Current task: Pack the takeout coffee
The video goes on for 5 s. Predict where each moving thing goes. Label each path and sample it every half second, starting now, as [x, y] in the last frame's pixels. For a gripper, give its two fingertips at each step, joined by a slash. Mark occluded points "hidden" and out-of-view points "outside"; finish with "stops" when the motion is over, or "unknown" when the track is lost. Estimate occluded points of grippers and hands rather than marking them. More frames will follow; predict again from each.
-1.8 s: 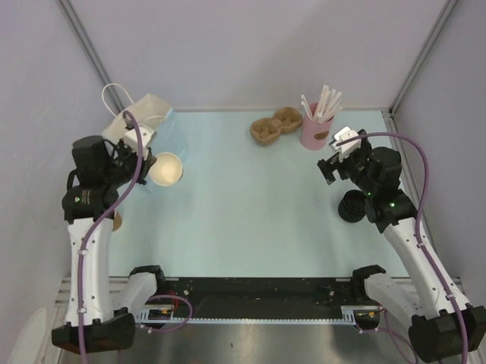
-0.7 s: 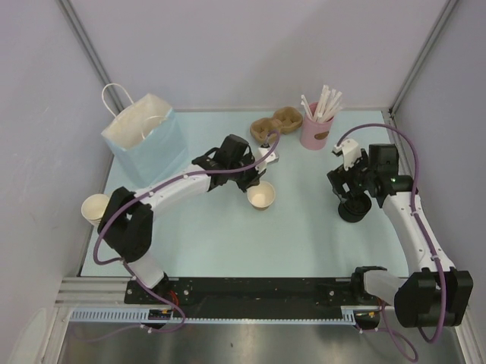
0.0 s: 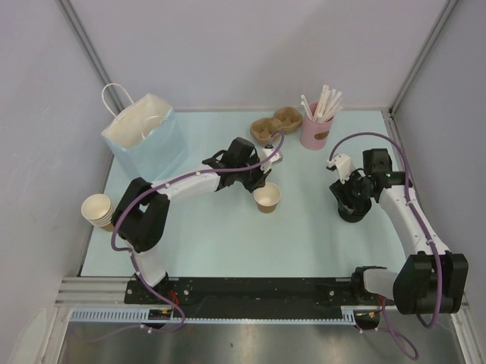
black cup lid: [355, 202] [355, 202] [355, 202] [355, 202] [355, 202] [355, 202] [343, 201] [313, 195] [279, 186] [265, 189] [261, 190]
robot's left gripper: [264, 184]/[265, 186] [258, 174]/[268, 189] [222, 158]/[237, 179] [209, 175]/[224, 194] [208, 176]/[223, 195] [208, 177]/[223, 196] [208, 176]/[223, 196] [215, 163]/[226, 191] [238, 171]/[240, 201] [253, 174]/[252, 204] [262, 186]/[258, 211]
robot's right gripper: [340, 206]/[350, 196] [348, 212]/[359, 200] [354, 214]/[361, 201] [350, 217]/[355, 205] [351, 219]/[354, 211] [353, 213]/[354, 212] [350, 210]/[351, 209] [309, 210]/[309, 209] [282, 199]/[282, 198] [266, 202]/[266, 202] [265, 202]/[265, 202]

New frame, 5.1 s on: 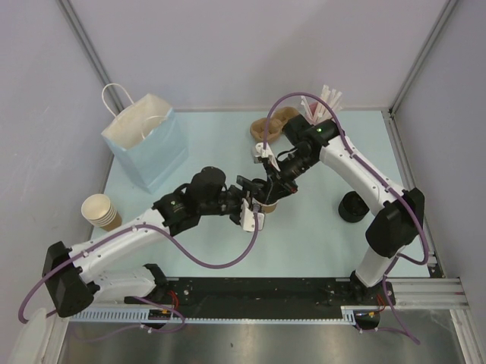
black cup lid: [261, 190] [259, 189] [261, 184] [260, 189] [258, 196] [257, 199] [256, 200] [253, 200] [254, 197] [252, 190] [246, 175]
robot's left gripper: [263, 187]/[260, 210] [263, 198]/[262, 204] [264, 195]/[264, 198] [255, 187]/[255, 190] [254, 205]/[253, 208] [253, 207]/[252, 210] [253, 200]/[251, 210] [252, 186]/[250, 207] [253, 188]/[254, 204] [253, 191]/[253, 198] [249, 176]/[251, 182]
robot's right gripper: [265, 203]/[265, 202] [266, 202]/[265, 202] [274, 197]/[270, 182] [294, 208]/[291, 176] [277, 202]/[274, 170] [266, 207]/[261, 184] [262, 204]/[260, 197] [262, 203]/[260, 196] [255, 200]/[254, 194] [256, 201]/[254, 188] [271, 191]/[273, 160]

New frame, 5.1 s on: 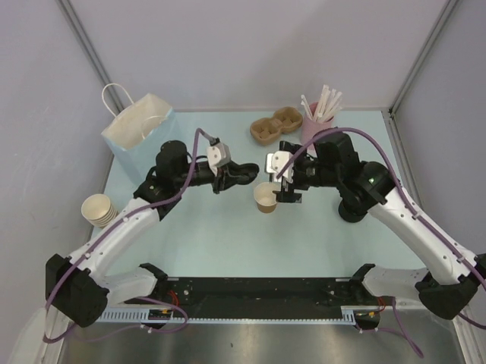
black cup lid: [245, 173] [242, 165] [245, 166] [246, 167] [246, 168] [246, 168] [245, 168] [245, 168] [245, 169] [247, 173] [263, 178]
robot's left gripper: [247, 171]/[249, 177] [244, 164]/[246, 167] [247, 165]/[249, 167] [249, 167]/[250, 169] [248, 166]/[250, 169] [248, 167]/[250, 169] [248, 167]/[250, 169] [248, 168]/[250, 170] [248, 168]/[250, 171] [246, 164]/[251, 174] [223, 140]/[236, 154]
robot's right gripper: [273, 191]/[275, 159] [266, 202]/[262, 178] [254, 203]/[250, 185] [251, 206]/[247, 189] [250, 204]/[246, 188] [251, 198]/[248, 183] [250, 195]/[247, 181] [248, 186]/[246, 180] [247, 182]/[247, 182] [249, 191]/[249, 191] [265, 190]/[265, 190]

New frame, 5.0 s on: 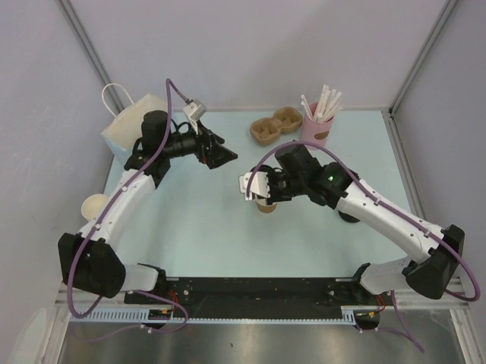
black cup lid: [263, 177] [268, 183] [267, 186] [266, 188] [266, 191] stops
robot's left gripper: [225, 142]/[237, 155] [212, 166]/[225, 186] [210, 172]/[222, 195] [210, 174]/[222, 197] [211, 175]/[223, 198] [212, 175]/[223, 198] [212, 175]/[223, 199] [212, 175]/[223, 199] [212, 176]/[223, 199] [212, 176]/[223, 199] [221, 170]/[231, 191]
robot's right gripper: [264, 191]/[264, 191] [271, 192]/[271, 192] [269, 201]/[269, 201] [263, 191]/[263, 191] [267, 197]/[267, 197] [266, 200]/[266, 200] [266, 199]/[266, 199] [265, 200]/[265, 200] [264, 202]/[264, 198] [263, 204]/[265, 191] [282, 185]/[292, 162]

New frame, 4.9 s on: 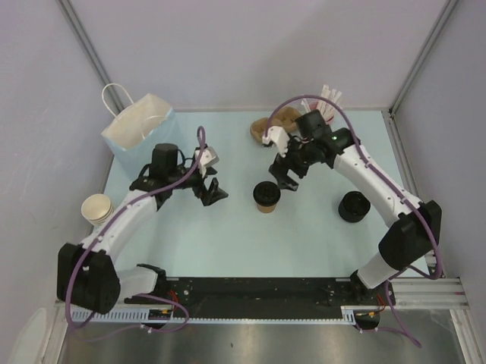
robot's left gripper: [218, 173]/[228, 194] [246, 166]/[255, 182] [259, 177]/[266, 191] [260, 182]/[268, 195] [265, 185]/[269, 192] stops
robot's right gripper: [279, 187]/[287, 164] [290, 192]/[301, 172] [291, 193]/[303, 173] [291, 194]/[302, 174] [288, 195]/[298, 176] [281, 184]/[289, 174] [279, 184]/[283, 180] stops

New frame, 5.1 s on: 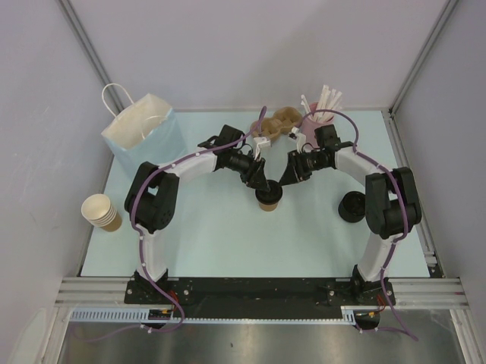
robot's left gripper: [266, 185]/[270, 191] [266, 185]/[270, 191] [266, 185]/[270, 190] [266, 185]/[270, 190] [266, 185]/[270, 190] [265, 184]/[269, 190] [262, 181]/[269, 190] [264, 174]/[271, 184] [240, 177]/[250, 185] [243, 181]/[253, 189] [248, 183]/[257, 191]
robot's right gripper: [279, 184]/[282, 183] [278, 185]/[282, 184] [282, 178]/[286, 176] [282, 194]/[286, 191] [280, 197]/[284, 194] [280, 188]/[286, 182] [276, 181]/[284, 174] [275, 185]/[284, 177] [268, 188]/[278, 181] [268, 187]/[273, 183] [268, 187]/[273, 183]

